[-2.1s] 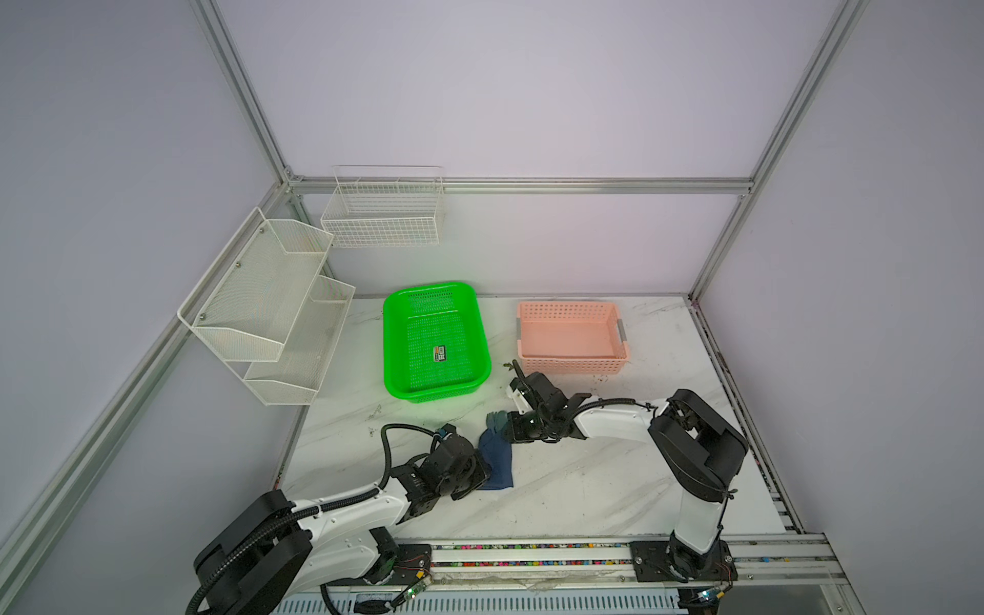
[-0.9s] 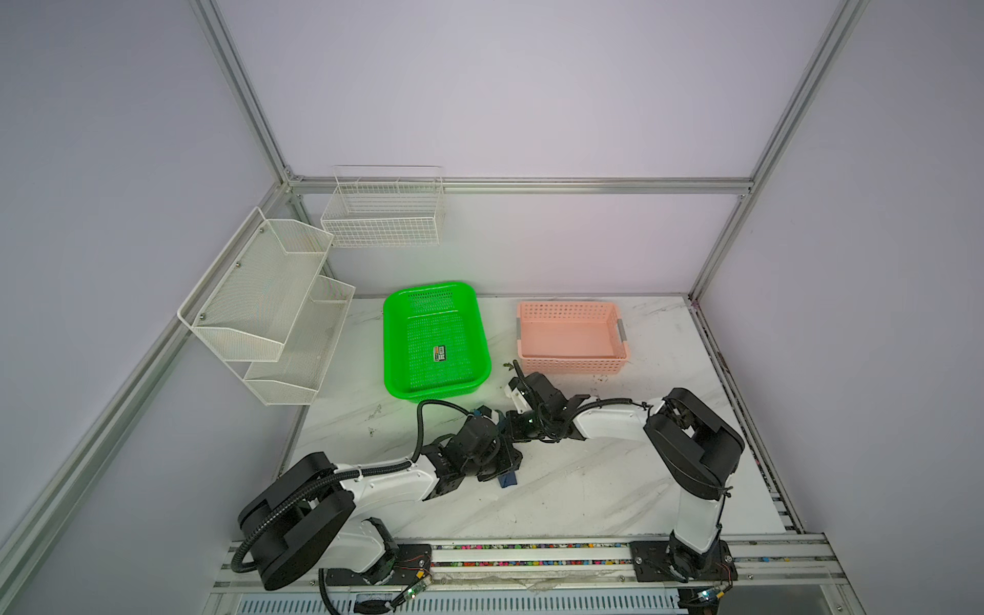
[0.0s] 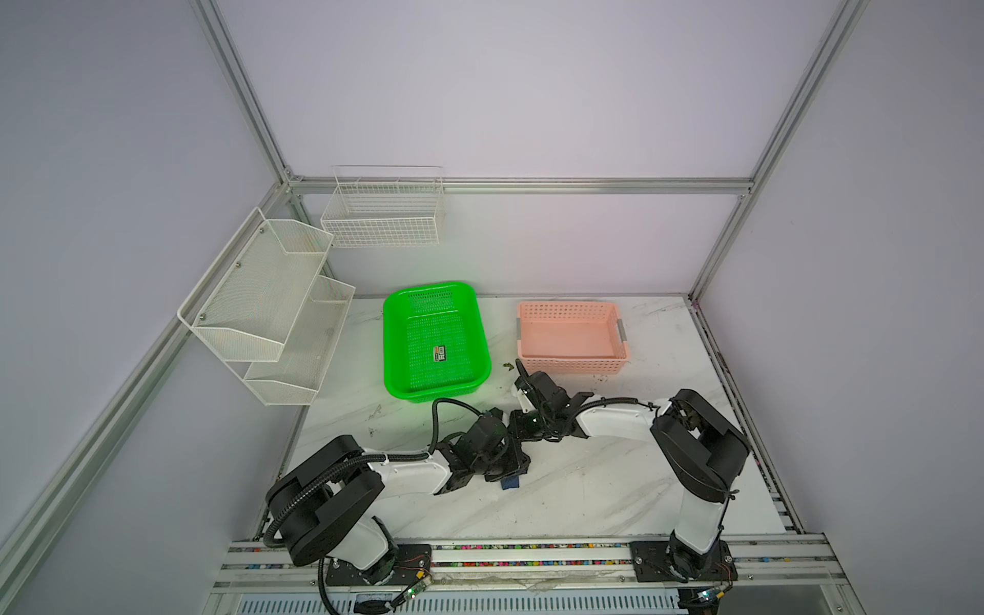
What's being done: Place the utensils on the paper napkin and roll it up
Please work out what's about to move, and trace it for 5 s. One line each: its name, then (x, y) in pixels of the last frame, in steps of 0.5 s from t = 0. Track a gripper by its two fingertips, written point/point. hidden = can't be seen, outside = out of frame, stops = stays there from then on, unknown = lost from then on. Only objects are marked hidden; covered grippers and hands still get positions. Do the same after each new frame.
robot's right gripper: (502, 433)/(511, 433) (520, 427)/(532, 427) (525, 443)/(528, 444) (523, 454)/(524, 454) (520, 455)/(521, 455) (521, 456)/(522, 456) (532, 451)/(541, 453) (538, 472)/(539, 472) (527, 469)/(527, 470) (522, 472)/(523, 473) (519, 469)/(520, 469)

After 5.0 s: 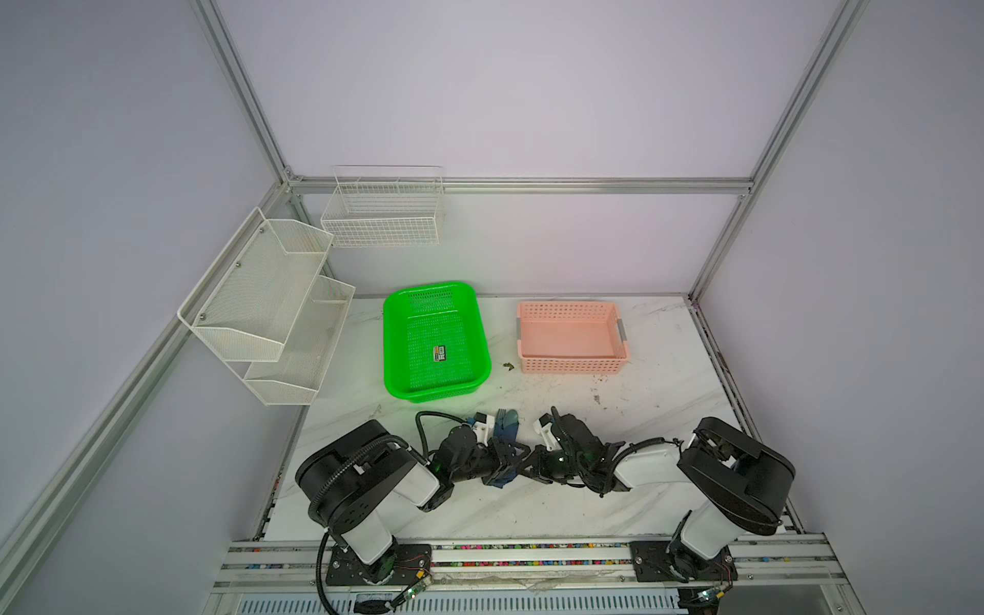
robot's left gripper: (521, 460)/(529, 451) (516, 461)/(526, 450) (503, 438)/(515, 427) (514, 430)/(526, 420) (507, 437)/(520, 427) (508, 435)/(520, 425) (507, 432)/(519, 422) (507, 431)/(519, 421) (507, 431)/(519, 421) (502, 426)/(516, 416) (479, 432)/(497, 421)
robot's right gripper: (519, 469)/(520, 469) (518, 468)/(519, 468) (518, 468)/(519, 469) (517, 468)/(518, 468) (517, 468)/(518, 469) (518, 468)/(519, 468) (533, 455)/(535, 455) (506, 455)/(507, 455) (503, 474)/(504, 474) stops

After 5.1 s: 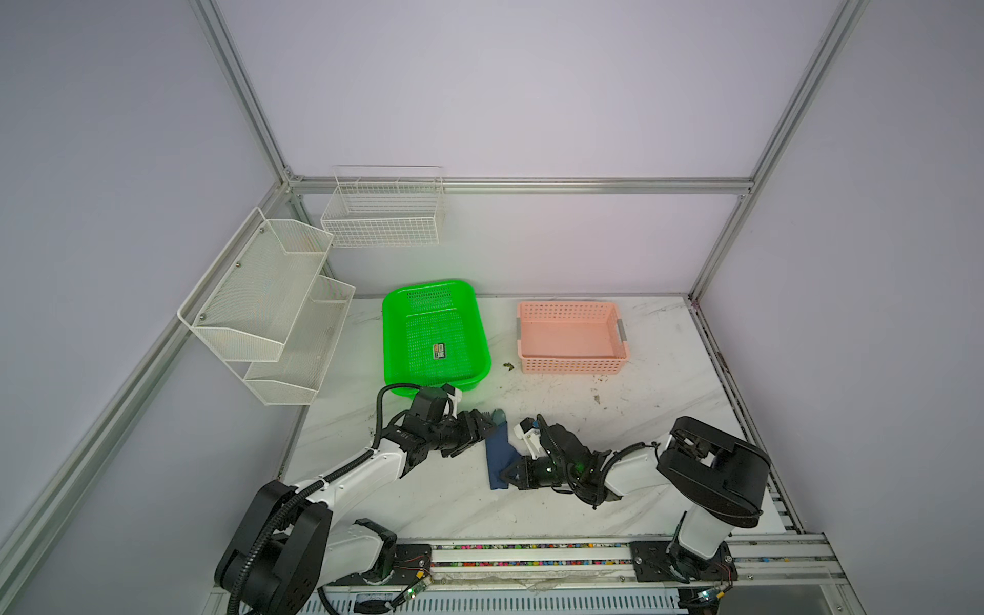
robot's left gripper: (477, 438)/(495, 427) (479, 450)/(496, 439) (491, 448)/(506, 440) (500, 448)/(511, 443) (504, 449)/(508, 448) (504, 449)/(506, 449) (503, 451)/(504, 450) (500, 453)/(501, 453) (498, 454)/(498, 454) (499, 442)/(500, 442) (499, 437)/(500, 437)
robot's right gripper: (502, 477)/(502, 477) (501, 478)/(502, 478) (501, 478)/(501, 478) (500, 480)/(500, 480) (500, 480)/(500, 480) (504, 480)/(509, 481) (534, 439)/(545, 442) (526, 459)/(540, 461) (511, 455)/(525, 456) (506, 458)/(518, 458) (503, 455)/(507, 454)

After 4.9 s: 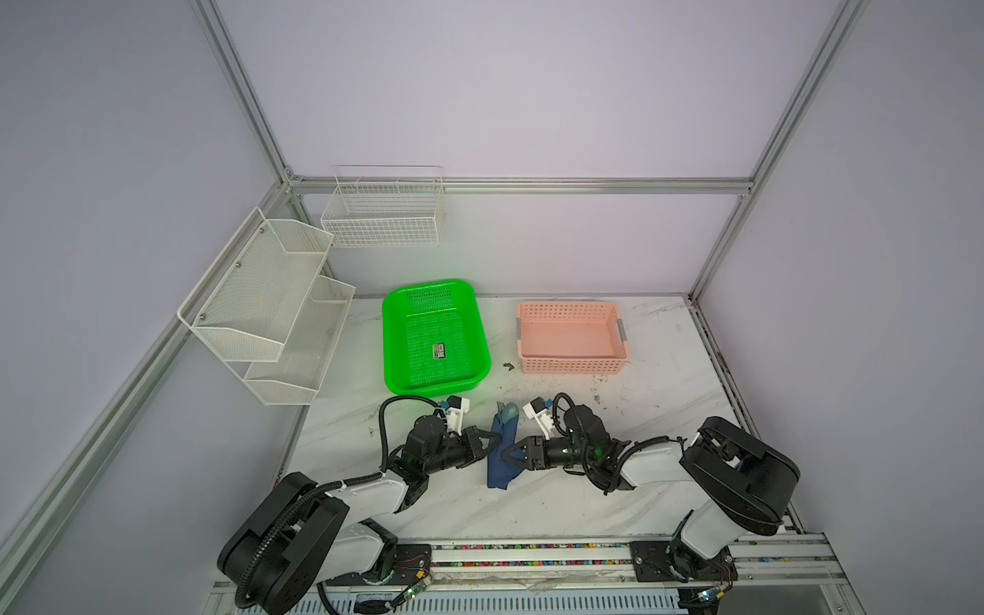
teal spoon: (504, 434) (504, 429) (502, 426) (497, 426) (494, 427) (490, 426) (490, 430) (488, 430) (484, 429) stops
teal fork: (498, 434) (498, 429) (495, 426) (491, 426) (487, 427) (483, 426) (481, 430) (477, 432) (475, 431) stops
robot's left gripper: (500, 439)/(500, 439) (495, 438)/(502, 434) (496, 435)/(502, 430) (500, 436)/(505, 433) (502, 436)/(506, 434) (500, 432)/(504, 431) (495, 429)/(499, 427) (489, 428)/(493, 426) (487, 428)/(489, 428) (484, 421)/(485, 420) (484, 418)/(485, 418)

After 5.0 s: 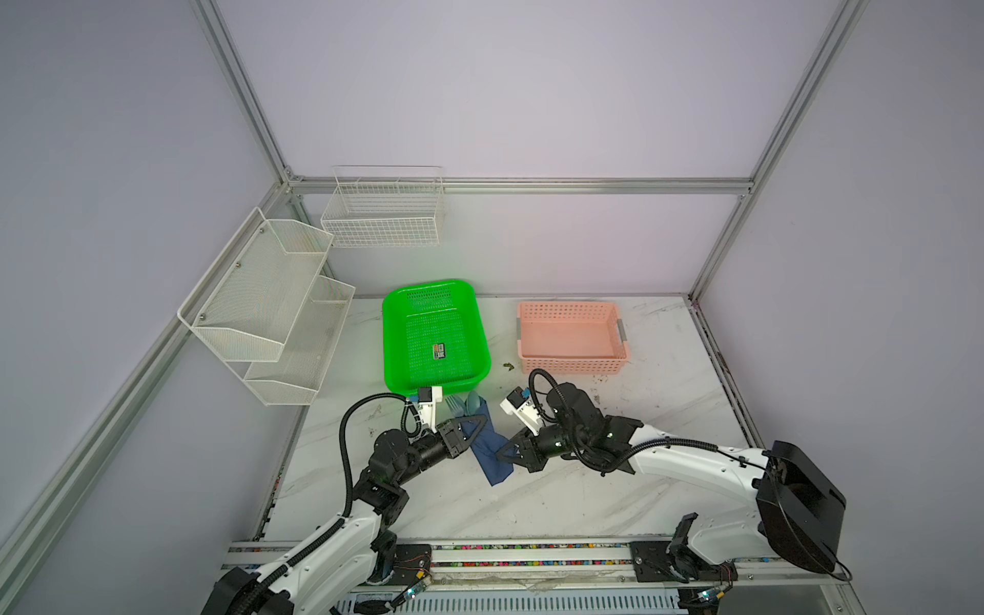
dark blue paper napkin: (487, 444) (489, 444) (489, 447) (489, 452) (489, 448) (490, 443) (494, 430) (495, 419) (493, 415) stops
teal spoon: (481, 423) (481, 423) (481, 424) (483, 427) (483, 425) (484, 420) (489, 407) (491, 398) (490, 394) stops
teal fork: (470, 426) (470, 426) (470, 427) (472, 430) (472, 427) (473, 423) (478, 408) (481, 398) (479, 393) stops
robot's left gripper: (484, 418)/(485, 418) (483, 419)/(484, 419) (484, 421)/(485, 421) (486, 423)/(486, 423) (486, 423)/(487, 423) (485, 422)/(488, 422) (481, 423)/(485, 425) (495, 427)/(498, 428) stops
robot's right gripper: (497, 455)/(498, 454) (499, 452)/(506, 443) (493, 448)/(499, 433) (488, 454)/(492, 442) (487, 450)/(487, 449) (488, 447)/(488, 446) (495, 428)/(496, 427) (492, 421)/(493, 420) (492, 418)/(492, 417) (517, 402)/(525, 390) (495, 439)/(505, 421)

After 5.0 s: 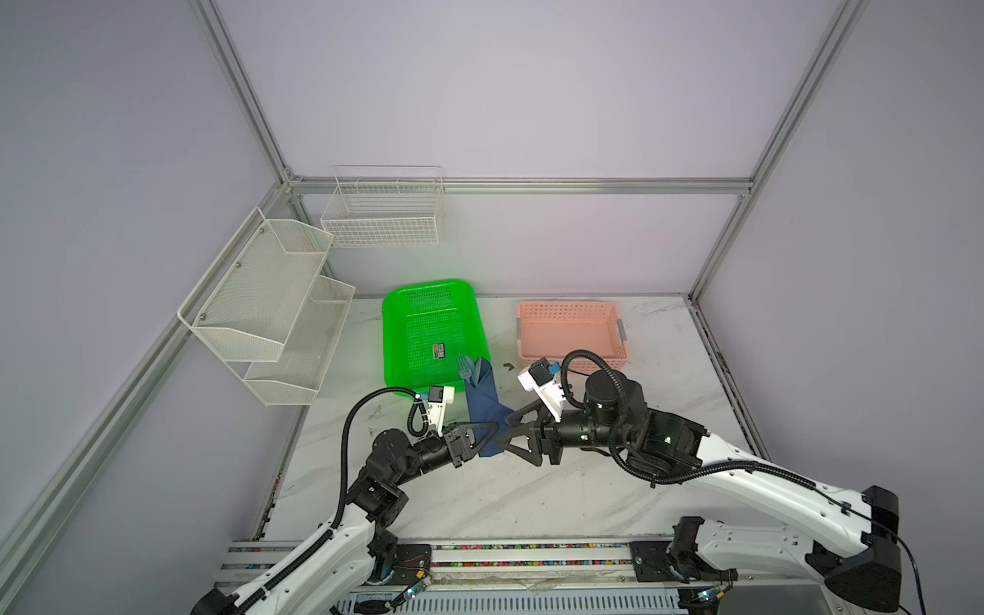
robot's right gripper: (496, 438)/(506, 420) (484, 433)/(496, 418) (483, 426)/(496, 412) (483, 424)/(496, 410) (482, 427)/(493, 414) (482, 423)/(487, 416) (484, 420)/(485, 418) (484, 422)/(485, 421) (484, 417)/(484, 416) stops

